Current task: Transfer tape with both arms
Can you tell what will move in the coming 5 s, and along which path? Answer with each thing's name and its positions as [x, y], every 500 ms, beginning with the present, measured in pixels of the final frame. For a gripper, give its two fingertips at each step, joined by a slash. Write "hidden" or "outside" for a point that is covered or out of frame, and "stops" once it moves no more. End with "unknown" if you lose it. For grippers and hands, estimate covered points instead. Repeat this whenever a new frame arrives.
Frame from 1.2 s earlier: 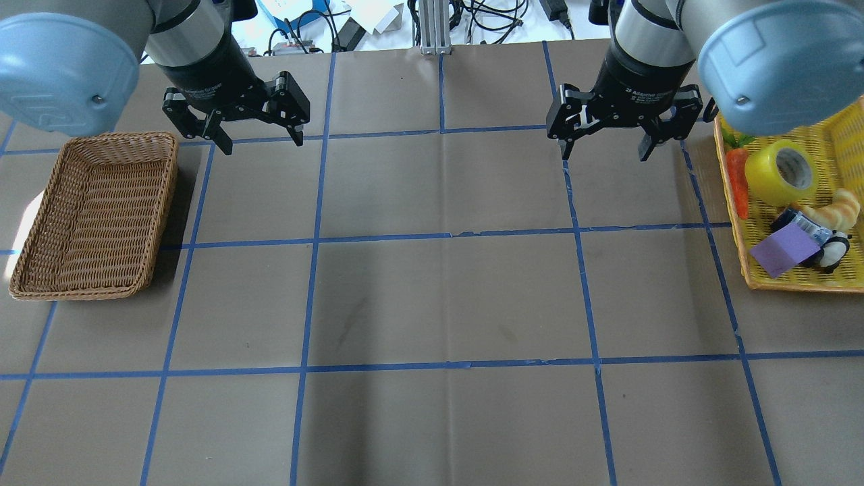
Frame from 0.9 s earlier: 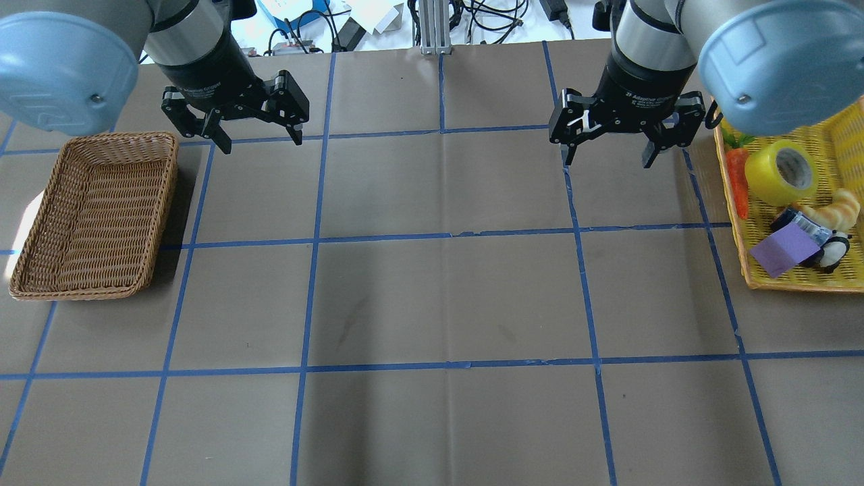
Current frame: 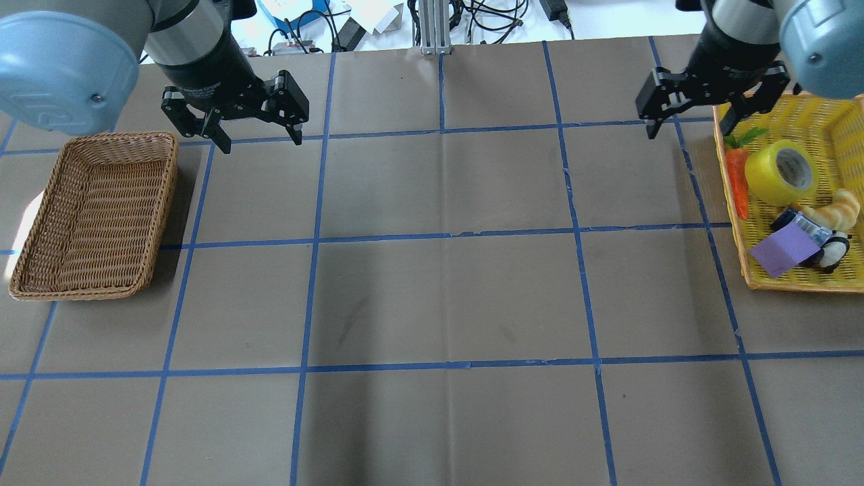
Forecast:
yellow tape roll: [782, 173] [782, 173] [782, 173] [782, 173] [780, 171] [772, 163] [764, 154] [728, 155] [605, 188] [514, 235] [450, 269]
robot's right gripper: [652, 133]/[720, 130] [736, 116]/[794, 104] [766, 128]/[812, 116] [777, 150]/[818, 142] [757, 160]/[789, 158] [764, 167]/[778, 166] [776, 161]/[785, 160] [717, 140]/[727, 139] [573, 185]/[585, 184] [447, 248]/[458, 249] [434, 225]/[482, 230]

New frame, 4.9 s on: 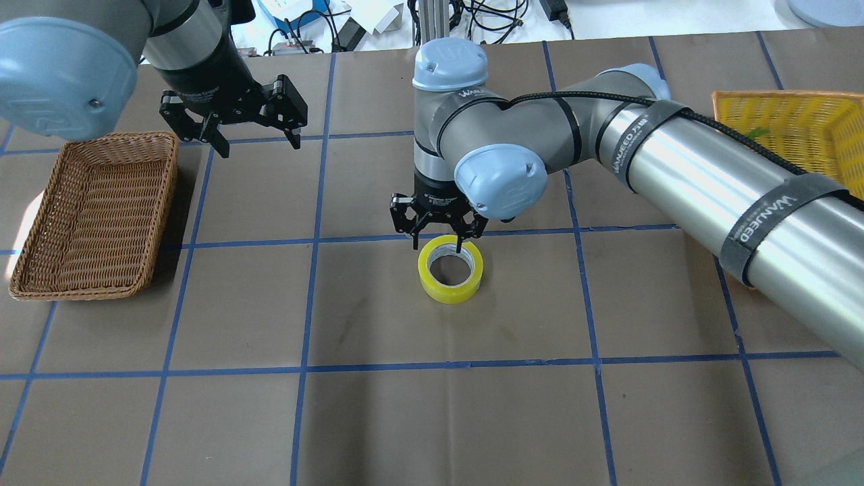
yellow tape roll: [450, 269] [450, 269] [450, 269] [450, 269] [447, 266] [433, 250] [290, 175] [129, 183] [115, 200] stops
robot's left gripper: [231, 152]/[295, 144] [243, 163]/[306, 156] [344, 202]/[398, 197] [401, 265]/[448, 264] [410, 274]/[445, 276] [400, 254]/[412, 254] [265, 174]/[277, 174] [104, 179]/[114, 181] [76, 190]/[97, 196] [141, 153]/[194, 156] [217, 144]/[282, 140]
robot's right gripper: [422, 244]/[459, 247] [509, 171]/[565, 177] [621, 133]/[689, 134] [632, 135]/[702, 135] [632, 136]/[701, 135] [631, 136]/[701, 135] [631, 136]/[700, 135] [631, 136]/[700, 135] [630, 138]/[700, 137] [631, 136]/[701, 135] [623, 136]/[694, 134]

